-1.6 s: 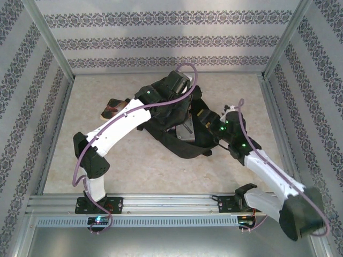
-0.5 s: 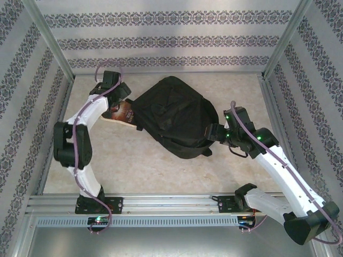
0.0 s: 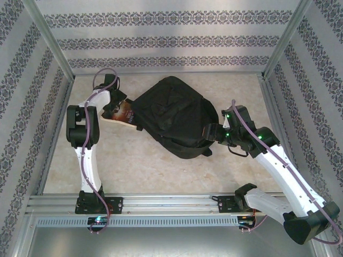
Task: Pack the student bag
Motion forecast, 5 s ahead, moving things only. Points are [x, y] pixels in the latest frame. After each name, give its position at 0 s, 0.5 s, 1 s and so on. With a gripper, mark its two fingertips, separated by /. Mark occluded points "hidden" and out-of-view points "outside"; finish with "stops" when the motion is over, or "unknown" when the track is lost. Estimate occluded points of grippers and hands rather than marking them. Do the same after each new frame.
Three Days to See paperback book: [120, 112] [123, 127] [125, 141] [128, 152] [128, 153] [131, 156] [135, 158] [134, 158] [134, 158] [135, 155] [141, 142]
robot's left gripper: [113, 110]/[121, 100] [113, 128]/[119, 116] [123, 155]/[130, 143] [114, 153]/[128, 144] [111, 151]/[125, 145] [123, 167]/[134, 159] [115, 161]/[127, 154] [118, 161]/[129, 154] [119, 161]/[127, 155] [113, 151]/[128, 143] [111, 125]/[127, 121]
robot's right gripper: [206, 133]/[218, 136] [200, 130]/[211, 133] [186, 128]/[197, 130] [168, 135]/[176, 134] [168, 138]/[174, 137] [158, 150]/[164, 148] [147, 148]/[153, 146] [142, 154]/[149, 153] [145, 153]/[146, 153] [145, 147]/[146, 147] [150, 137]/[151, 137]

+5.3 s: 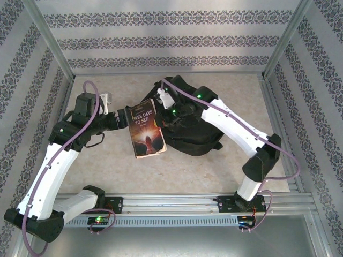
Three Days to See paperback book: [145, 128] [149, 117] [152, 113] [153, 109] [153, 109] [160, 118] [162, 123] [158, 108] [152, 93] [154, 93] [179, 96]
robot's left gripper: [112, 119]/[130, 116] [126, 119]/[141, 116] [145, 113]/[146, 112] [147, 110]/[148, 109] [146, 109]/[146, 108] [147, 113]/[148, 110] [153, 118]/[154, 118] [148, 100]/[148, 99] [142, 90]/[142, 89] [142, 90]/[142, 89] [152, 93]/[158, 87]
robot's right gripper: [157, 124]/[157, 124] [163, 114]/[163, 114] [167, 112]/[167, 112] [163, 108]/[170, 116] [163, 108]/[163, 109] [171, 117]/[171, 118] [171, 122]/[171, 122] [171, 103]/[173, 112] [172, 98]/[172, 110] [166, 97]/[165, 102] [197, 99]/[198, 101]

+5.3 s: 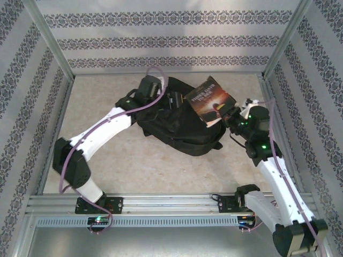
black backpack: [180, 116] [180, 116] [180, 116] [177, 117] [171, 120] [165, 122] [161, 124] [162, 124] [163, 123] [162, 123] [158, 124]
Three Days to See paperback book: [211, 101] [236, 118] [244, 125] [240, 124] [228, 120] [209, 117] [194, 114] [193, 116] [192, 117] [191, 123] [186, 126]
robot's left gripper: [168, 100]/[180, 99] [187, 106]/[200, 112] [177, 101]/[191, 109] [182, 108]/[183, 108] [162, 106]/[162, 106] [154, 110]/[164, 108] [174, 103]/[188, 105] [178, 109]/[193, 111] [180, 110]/[195, 113] [184, 112]/[184, 112] [161, 104]/[162, 104]
robot's right gripper: [218, 107]/[219, 109] [247, 124]/[248, 126] [246, 128]/[248, 129] [244, 127]/[246, 129] [232, 120]/[233, 121] [204, 118]/[205, 120] [199, 115]/[200, 117] [195, 116]/[196, 118] [195, 116]/[196, 118] [197, 121]/[198, 122] [198, 130]/[199, 131]

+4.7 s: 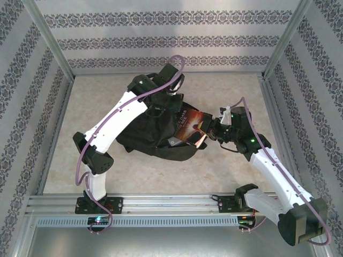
Three Days to See paperback book: [190, 126] [183, 126] [176, 126] [165, 126] hidden hidden hidden hidden hidden hidden hidden
robot's left gripper: [176, 106]/[177, 107] [157, 104]/[158, 104] [158, 100]/[158, 100] [161, 99]/[161, 99] [165, 101]/[165, 101] [165, 99]/[166, 99] [170, 105]/[173, 106] [153, 105]/[167, 104] [136, 111]/[153, 107] [122, 136]/[136, 126] [114, 143]/[127, 131]
robot's right gripper: [198, 127]/[199, 128] [192, 129]/[193, 130] [188, 125]/[189, 126] [179, 127]/[180, 128] [158, 124]/[159, 125] [154, 121]/[161, 126] [185, 129]/[189, 131] [182, 144]/[188, 144] [171, 148]/[179, 144] [160, 153]/[167, 150] [161, 161]/[166, 158]

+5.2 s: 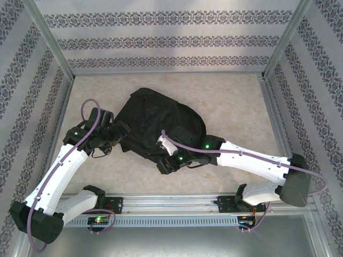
robot's left gripper: [114, 144]/[127, 132] [114, 151]/[126, 138] [115, 155]/[126, 143] [117, 157]/[127, 146] [123, 155]/[132, 144] [129, 148]/[136, 139] [135, 140]/[136, 139] stops
robot's right gripper: [159, 168]/[164, 164] [157, 161]/[164, 158] [156, 158]/[163, 155] [151, 159]/[155, 157] [154, 157]/[154, 157] [153, 156]/[154, 156] [158, 157]/[158, 157] [157, 161]/[162, 159] [152, 156]/[160, 155] [150, 157]/[156, 157] [151, 160]/[157, 159]

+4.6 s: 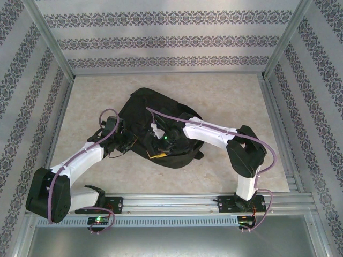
robot's right gripper: [150, 158]/[156, 157] [153, 159]/[156, 158] [155, 158]/[156, 158] [159, 160]/[161, 159] [150, 152]/[154, 151] [150, 159]/[154, 158] [151, 159]/[151, 159] [144, 161]/[146, 162] [148, 157]/[148, 157] [154, 159]/[156, 159] [150, 157]/[153, 157]

